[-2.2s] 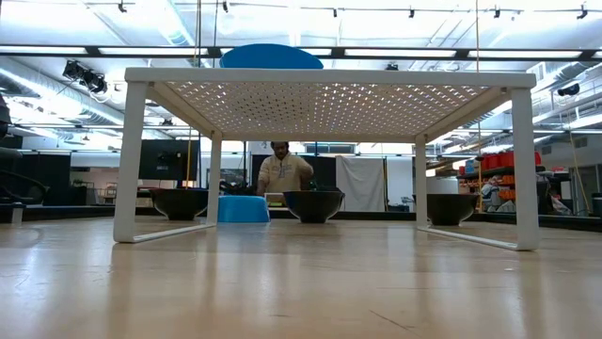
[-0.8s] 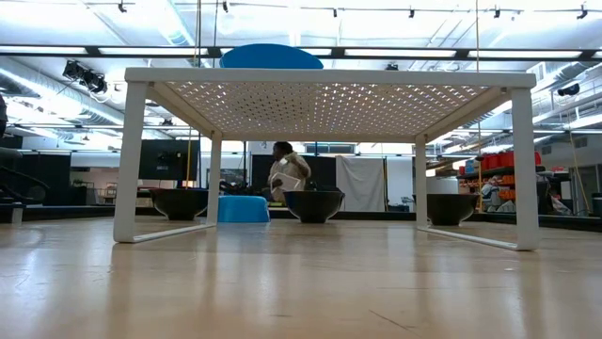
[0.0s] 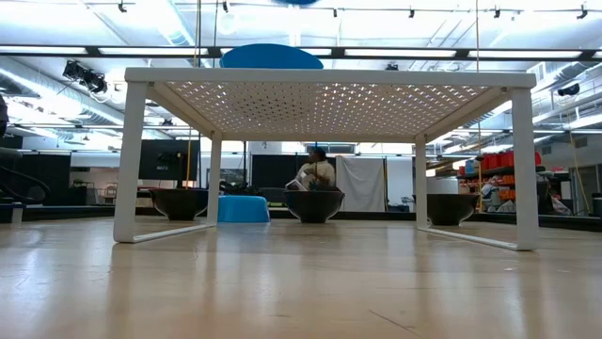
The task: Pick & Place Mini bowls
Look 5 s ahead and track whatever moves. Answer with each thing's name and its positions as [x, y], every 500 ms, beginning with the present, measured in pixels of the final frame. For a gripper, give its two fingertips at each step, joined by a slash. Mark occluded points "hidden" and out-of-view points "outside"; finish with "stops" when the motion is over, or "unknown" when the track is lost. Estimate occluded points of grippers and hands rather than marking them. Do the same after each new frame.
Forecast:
blue plastic bowl: [294, 0] [272, 13] [262, 23] [264, 24] [271, 36] [265, 37] [270, 46] [270, 46] [270, 46] [265, 53] [265, 53]
robot's left gripper: outside outside [275, 8]/[275, 8] [284, 5]/[285, 5] [293, 19]/[293, 19] [287, 23]/[288, 21] [283, 32]/[298, 14] [292, 9]/outside outside [277, 32]/[294, 13] [292, 2]/outside

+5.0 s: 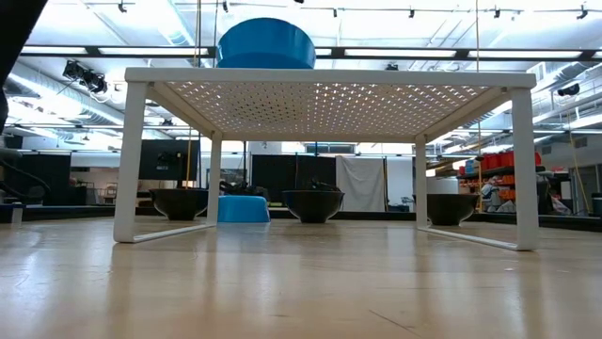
blue plastic bowl: [265, 53] [265, 54] [266, 61] [267, 65] stops
robot's left gripper: [292, 2]/outside [277, 26]/[294, 8] [280, 32]/[296, 15] [281, 35]/[300, 18] [275, 45]/[291, 31] [276, 26]/[293, 11] [269, 31]/[278, 22] [259, 62]/[263, 56] [240, 82]/[248, 76] [245, 106]/[254, 100] [247, 141]/[256, 137]
robot's right gripper: outside outside outside outside outside outside outside outside outside [340, 4]/[343, 20] [340, 4]/[342, 19]

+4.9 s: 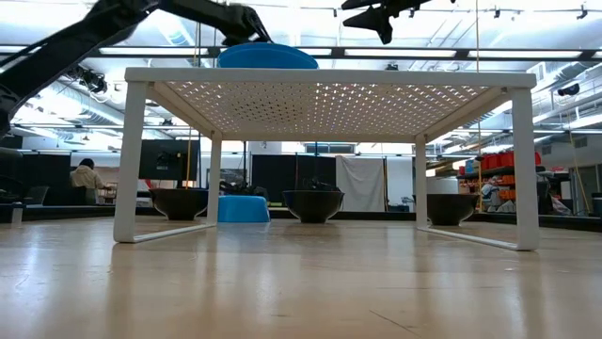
blue plastic bowl: [241, 209] [241, 209] [245, 209] [256, 209] [277, 209] [293, 210] [296, 210] [286, 209] stops
glossy black bowl: [313, 206] [313, 206] [313, 206] [314, 206] [317, 206] [325, 206] [330, 206] stops
robot's left gripper: [246, 135]/[255, 131] [246, 157]/[254, 153] [225, 192]/[234, 189] [245, 197]/[253, 194] [264, 199]/[273, 196] [290, 196]/[299, 192] [297, 194]/[306, 189] [278, 182]/[286, 175] [245, 176]/[251, 172] [249, 173]/[258, 166] [259, 171]/[269, 163]
robot's right gripper: [340, 4]/[342, 19] [343, 10]/[345, 25] [344, 11]/[346, 26] [344, 11]/[346, 26] [344, 12]/[346, 26] [344, 12]/[346, 26] [344, 16]/[348, 31] [347, 85]/[354, 94] [329, 116]/[337, 126] [320, 135]/[330, 146] [316, 158]/[327, 168]

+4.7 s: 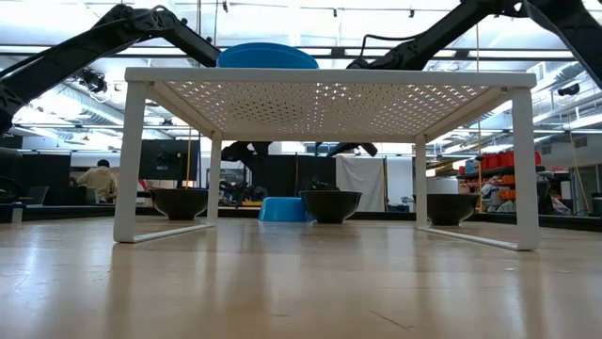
blue plastic bowl: [285, 209] [285, 209] [286, 209] [291, 209] [295, 209] [293, 206] [287, 198] [289, 193] [304, 194] [309, 197] [299, 206]
robot's left gripper: [256, 172]/[265, 164] [260, 179]/[270, 171] [256, 202]/[268, 193] [267, 205]/[279, 195] [275, 203]/[286, 193] [276, 200]/[287, 189] [272, 186]/[283, 176] [268, 185]/[280, 175] [274, 179]/[285, 168] stops
robot's right gripper: [318, 144]/[328, 153] [314, 164]/[325, 174] [312, 184]/[323, 194] [307, 186]/[318, 196] [306, 185]/[317, 195] [303, 182]/[314, 193] [296, 173]/[306, 186] [290, 151]/[298, 164] [288, 152]/[295, 165] [289, 153]/[296, 165] [294, 158]/[301, 168]

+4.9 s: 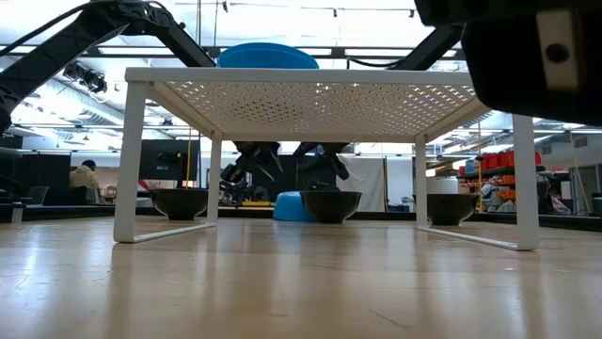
robot's left gripper: [274, 179]/[282, 171] [269, 172]/[278, 163] [262, 181]/[277, 168] [263, 180]/[280, 167] [265, 180]/[282, 167] [274, 186]/[291, 173] [280, 197]/[297, 184] [294, 190]/[309, 176] [294, 191]/[309, 177] [295, 190]/[310, 176] [299, 187]/[313, 171]
robot's right gripper: [292, 157]/[299, 168] [315, 170]/[327, 184] [322, 176]/[342, 193] [318, 176]/[340, 194] [313, 181]/[334, 202] [314, 183]/[335, 204] [318, 190]/[342, 209] [319, 189]/[342, 209] [312, 187]/[334, 206] [315, 191]/[333, 206] [315, 191]/[325, 200]

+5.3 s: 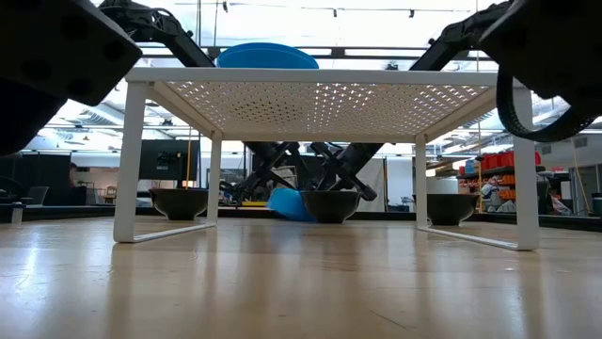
blue plastic bowl: [293, 204] [279, 209] [279, 209] [279, 209] [279, 209] [279, 209] [279, 209] [287, 209] [292, 209] stops
robot's left gripper: [298, 187]/[312, 171] [295, 187]/[309, 172] [295, 176]/[308, 159] [255, 178]/[273, 167] [233, 185]/[249, 181] [239, 185]/[239, 185] [246, 195]/[246, 195] [258, 204]/[258, 203] [261, 202]/[261, 202] [259, 212]/[259, 212] [268, 212]/[268, 212]
robot's right gripper: [318, 193]/[322, 197] [322, 195]/[322, 195] [319, 187]/[328, 196] [316, 184]/[325, 194] [316, 184]/[324, 195] [315, 190]/[325, 199] [314, 193]/[324, 202] [317, 197]/[328, 205] stops

